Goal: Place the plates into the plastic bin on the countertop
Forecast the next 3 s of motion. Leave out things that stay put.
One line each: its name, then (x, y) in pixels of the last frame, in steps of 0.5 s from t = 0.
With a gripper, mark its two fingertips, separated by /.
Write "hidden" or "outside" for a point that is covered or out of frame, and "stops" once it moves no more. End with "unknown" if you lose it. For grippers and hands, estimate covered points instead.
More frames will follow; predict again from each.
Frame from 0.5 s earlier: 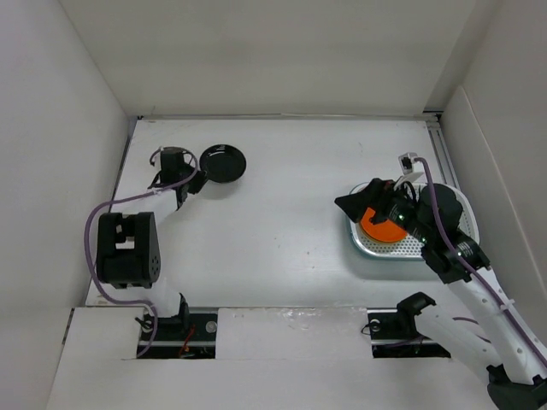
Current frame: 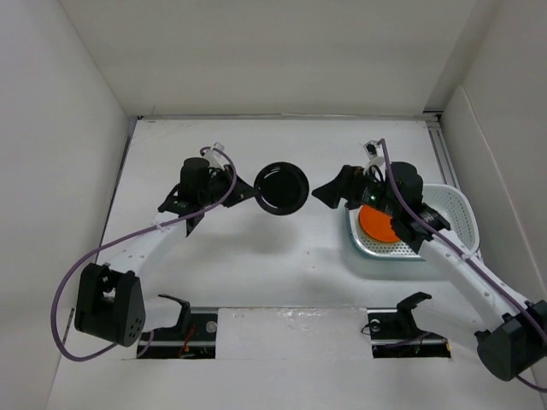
black plate: (281, 188) (288, 197) (361, 184) (389, 213) (383, 217) stops
robot's left gripper: (255, 191)/(256, 190) (254, 204)/(263, 202) (202, 189)/(231, 179) (193, 194)/(222, 183) (192, 195)/(222, 184) (188, 197)/(218, 185) (140, 197)/(172, 184)
robot's right gripper: (313, 191)/(331, 189) (300, 199)/(300, 199) (376, 190)/(377, 191) (401, 222)/(402, 224) (394, 208)/(410, 232) (397, 192)/(418, 211) (470, 218)/(496, 228)

